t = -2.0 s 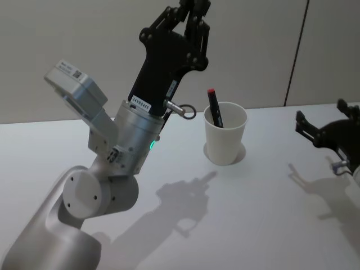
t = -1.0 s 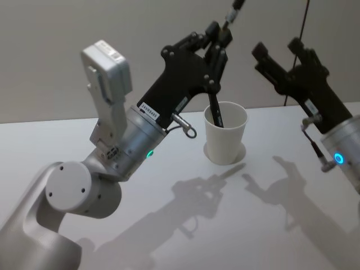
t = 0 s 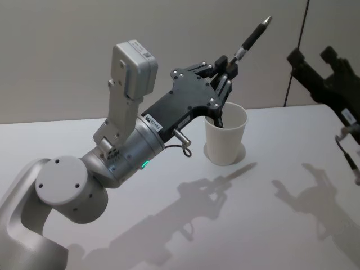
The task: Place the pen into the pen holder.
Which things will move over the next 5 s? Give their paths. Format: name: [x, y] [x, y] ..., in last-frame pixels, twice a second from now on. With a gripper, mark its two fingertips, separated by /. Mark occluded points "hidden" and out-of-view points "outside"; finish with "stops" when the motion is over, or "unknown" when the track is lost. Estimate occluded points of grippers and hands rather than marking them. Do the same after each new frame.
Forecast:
robot's right gripper: [293, 52]/[326, 49] [308, 48]/[335, 49] [283, 41]/[300, 46] [249, 42]/[264, 50] [232, 40]/[248, 49] [228, 34]/[243, 42] [241, 26]/[253, 36] [250, 31]/[262, 42] [254, 31]/[265, 42] [253, 27]/[262, 38] [248, 32]/[258, 43]

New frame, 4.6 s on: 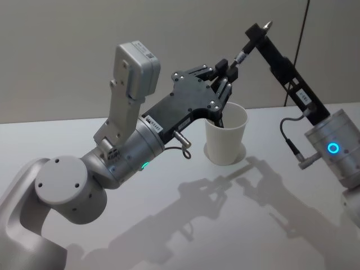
black pen with silver tip: [241, 58] [241, 58] [241, 58] [241, 58] [241, 58] [241, 58] [241, 57] [241, 58] [241, 58] [241, 57] [264, 47]
robot's left gripper: [226, 67]/[233, 72] [226, 67]/[233, 72] [226, 67]/[233, 72] [226, 67]/[233, 72] [226, 67]/[233, 72] [226, 67]/[233, 72] [226, 67]/[233, 72] [226, 67]/[233, 72] [222, 60]/[242, 76] [214, 55]/[250, 82] [213, 54]/[250, 83]
robot's right gripper: [252, 28]/[261, 39] [247, 32]/[257, 43] [242, 31]/[252, 42] [239, 29]/[248, 40] [238, 29]/[245, 38] [240, 33]/[243, 36] [242, 35]/[243, 36] [242, 35]/[243, 36] [242, 35]/[243, 37] [243, 34]/[244, 36] [261, 21]/[264, 22]

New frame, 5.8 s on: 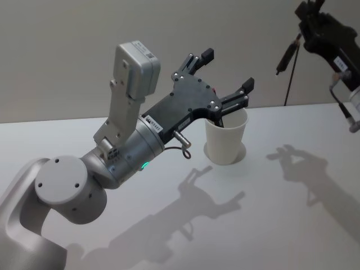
black pen with silver tip: [301, 32] [284, 49] [254, 71] [244, 77] [234, 82] [232, 95] [233, 109] [234, 124] [234, 127] stops
robot's left gripper: [213, 54]/[250, 83] [194, 52]/[233, 79] [152, 45]/[193, 69] [127, 41]/[170, 63] [120, 40]/[164, 62] [118, 39]/[162, 61] [118, 39]/[162, 61] [118, 39]/[162, 61] [122, 47]/[165, 68] [145, 87]/[182, 106] [149, 95]/[185, 113]
robot's right gripper: [302, 5]/[308, 5] [278, 28]/[283, 26] [246, 53]/[251, 51] [232, 52]/[237, 50] [224, 62]/[229, 59] [214, 68]/[230, 59] [207, 72]/[237, 56] [241, 64]/[278, 48] [279, 62]/[319, 46] [277, 91]/[316, 77] [277, 123]/[315, 111]

